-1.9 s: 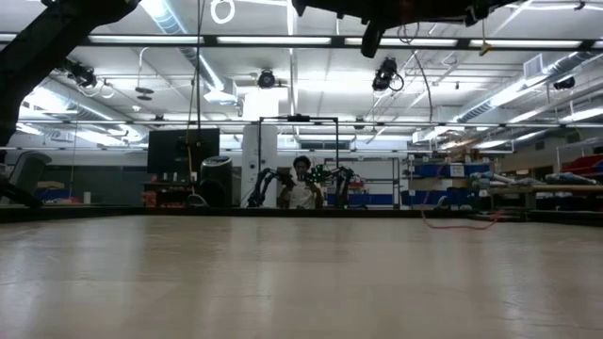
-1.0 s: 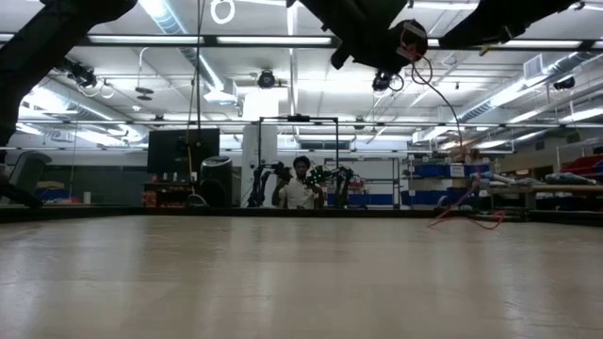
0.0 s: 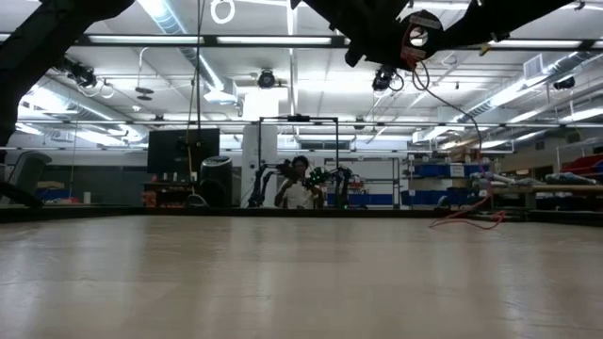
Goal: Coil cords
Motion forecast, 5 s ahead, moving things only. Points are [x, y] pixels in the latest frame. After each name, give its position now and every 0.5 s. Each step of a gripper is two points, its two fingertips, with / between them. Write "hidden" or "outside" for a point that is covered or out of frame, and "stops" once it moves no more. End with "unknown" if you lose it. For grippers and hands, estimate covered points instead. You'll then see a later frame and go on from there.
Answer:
black wire spool: [420, 35] [434, 48] [425, 85] [407, 80] [404, 77] [404, 74] [398, 74] [388, 69] [378, 57] [368, 44] [360, 40]
red cord: [474, 153] [478, 155] [470, 167] [461, 162] [459, 159] [459, 156] [457, 156] [455, 152] [451, 148] [444, 144] [437, 142]
robot's left gripper: [415, 68]/[415, 68] [394, 75]/[399, 73] [332, 99]/[332, 97] outside outside outside [332, 45]/[338, 39] [329, 56]/[336, 49] [327, 75]/[333, 69] [337, 61]/[340, 52] [337, 58]/[341, 49]
robot's right gripper: [428, 47]/[428, 47] [444, 50]/[444, 50] [448, 99]/[448, 99] [422, 91]/[422, 91] [422, 82]/[422, 82] [424, 80]/[424, 80] [412, 83]/[412, 83] [394, 83]/[394, 83] [396, 69]/[396, 69] [383, 52]/[383, 52] [366, 53]/[366, 53]

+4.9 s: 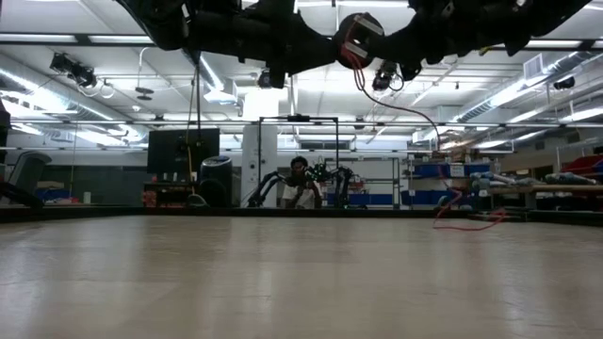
black wire spool: [359, 40] [362, 36] [362, 34] [362, 33] [360, 27] [360, 26] [359, 39] [351, 51] [346, 54] [347, 50] [348, 45]
red cord: [437, 142] [438, 141] [437, 140] [436, 139] [432, 138] [432, 137] [437, 141] [435, 146] [432, 148] [427, 151] [419, 155]
robot's left gripper: [337, 59]/[341, 50] [332, 79]/[335, 72] [336, 65]/[339, 57] [338, 43]/[341, 33] [338, 32]/[342, 22] [347, 24]/[351, 14] [357, 27]/[357, 27] [338, 58]/[338, 58] [338, 51]/[338, 51] [339, 41]/[339, 40] [339, 41]/[339, 41]
robot's right gripper: [369, 52]/[369, 52] [370, 37]/[370, 37] [372, 46]/[372, 46] [370, 42]/[370, 43] [368, 34]/[368, 34] [368, 36]/[368, 36] [369, 36]/[369, 37] [392, 66]/[392, 68] [369, 81]/[369, 83] [372, 85]/[372, 87] [388, 99]/[388, 101]

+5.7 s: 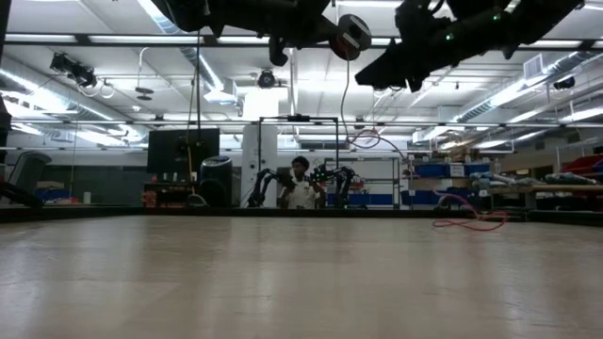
black wire spool: [351, 37] [352, 31] [352, 20] [351, 13] [351, 48] [348, 76] [339, 82] [340, 82] [338, 73] [334, 54] [356, 61]
red cord: [408, 161] [410, 158] [416, 154] [414, 162] [447, 178] [443, 149] [379, 135] [368, 127] [354, 127] [378, 155] [407, 169]
robot's left gripper: [342, 34]/[342, 34] [344, 27]/[344, 27] [343, 17]/[343, 17] [341, 10]/[341, 10] [343, 43]/[343, 43] [343, 70]/[343, 70] [335, 76]/[335, 76] [334, 77]/[334, 77] [333, 64]/[334, 64] [326, 50]/[326, 50] [351, 54]/[351, 54]
robot's right gripper: [355, 78]/[357, 80] [358, 115]/[361, 117] [360, 119]/[363, 121] [369, 132]/[369, 132] [409, 124]/[409, 124] [426, 70]/[426, 70] [369, 33]/[369, 33] [357, 26]/[357, 26] [335, 22]/[335, 22] [363, 65]/[363, 65] [402, 116]/[402, 115]

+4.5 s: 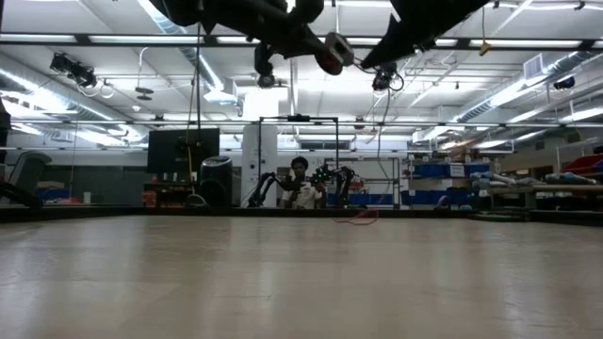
black wire spool: [334, 54] [356, 61] [347, 110] [342, 131] [347, 120] [348, 113] [351, 112] [354, 113] [353, 118] [350, 124] [350, 124]
red cord: [378, 155] [407, 169] [406, 186] [408, 190] [365, 201] [364, 196] [361, 197] [358, 200] [353, 203] [350, 206] [350, 206]
robot's left gripper: [326, 50]/[326, 50] [351, 54]/[351, 54] [339, 103]/[339, 103] [336, 124]/[336, 124] [339, 114]/[339, 114] [340, 107]/[340, 107] [348, 102]/[348, 102] [349, 104]/[349, 104] [338, 126]/[338, 126] [342, 119]/[342, 119] [341, 119]/[341, 119]
robot's right gripper: [363, 65]/[363, 65] [402, 116]/[402, 115] [415, 141]/[415, 141] [408, 148]/[409, 146] [418, 170]/[420, 168] [428, 180]/[429, 179] [409, 168]/[409, 168] [420, 174]/[420, 176] [460, 199]/[460, 201] [430, 182]/[430, 185] [432, 186]/[432, 189]

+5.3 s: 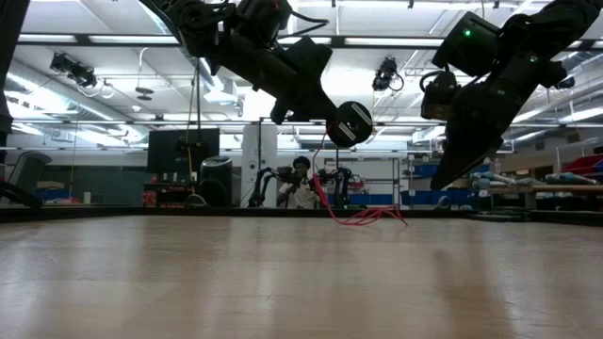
black wire spool: [350, 124] [350, 124] [351, 121] [353, 119] [354, 118] [351, 121] [361, 83] [359, 57] [363, 39] [371, 23] [380, 6]
red cord: [350, 206] [350, 206] [351, 205] [352, 204] [352, 204] [351, 202] [367, 184] [368, 175] [369, 169] [371, 162] [373, 154]
robot's left gripper: [341, 119]/[341, 119] [341, 119]/[341, 119] [343, 115]/[343, 115] [346, 113]/[346, 113] [346, 113]/[346, 113] [344, 115]/[344, 115] [354, 78]/[354, 78] [348, 55]/[348, 55] [354, 41]/[354, 41] [363, 20]/[363, 20] [371, 0]/[371, 0]
robot's right gripper: [434, 186]/[433, 189] [430, 183]/[429, 186] [430, 183]/[429, 186] [433, 181]/[431, 185] [430, 181]/[429, 184] [410, 161]/[409, 165] [413, 151]/[410, 154] [398, 130]/[396, 134] [392, 122]/[390, 125] [379, 113]/[376, 118] [365, 134]/[362, 138]

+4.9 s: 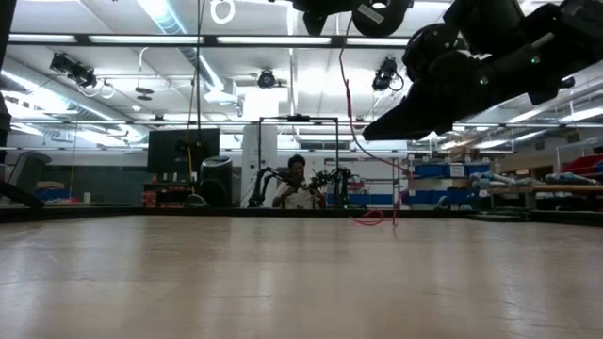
black wire spool: [380, 8] [382, 4] [386, 3] [388, 2] [385, 2] [376, 12] [328, 86] [317, 122] [338, 122] [359, 121] [376, 121]
red cord: [372, 154] [375, 150] [377, 146] [378, 144] [405, 162] [433, 174] [426, 160] [432, 134] [411, 137] [390, 140] [374, 143]
robot's left gripper: [371, 2]/[371, 2] outside outside outside outside outside [325, 77]/[325, 77] [315, 112]/[315, 112] [365, 103]/[365, 102] [363, 130]/[363, 130] [374, 106]/[374, 106]
robot's right gripper: [366, 133]/[363, 136] [359, 122]/[357, 127] [356, 119]/[355, 123] [354, 119]/[354, 120] [415, 193]/[415, 193] [445, 181]/[445, 181] [432, 120]/[432, 120] [423, 65]/[423, 65] [391, 50]/[391, 50] [381, 33]/[381, 33] [370, 31]/[370, 31]

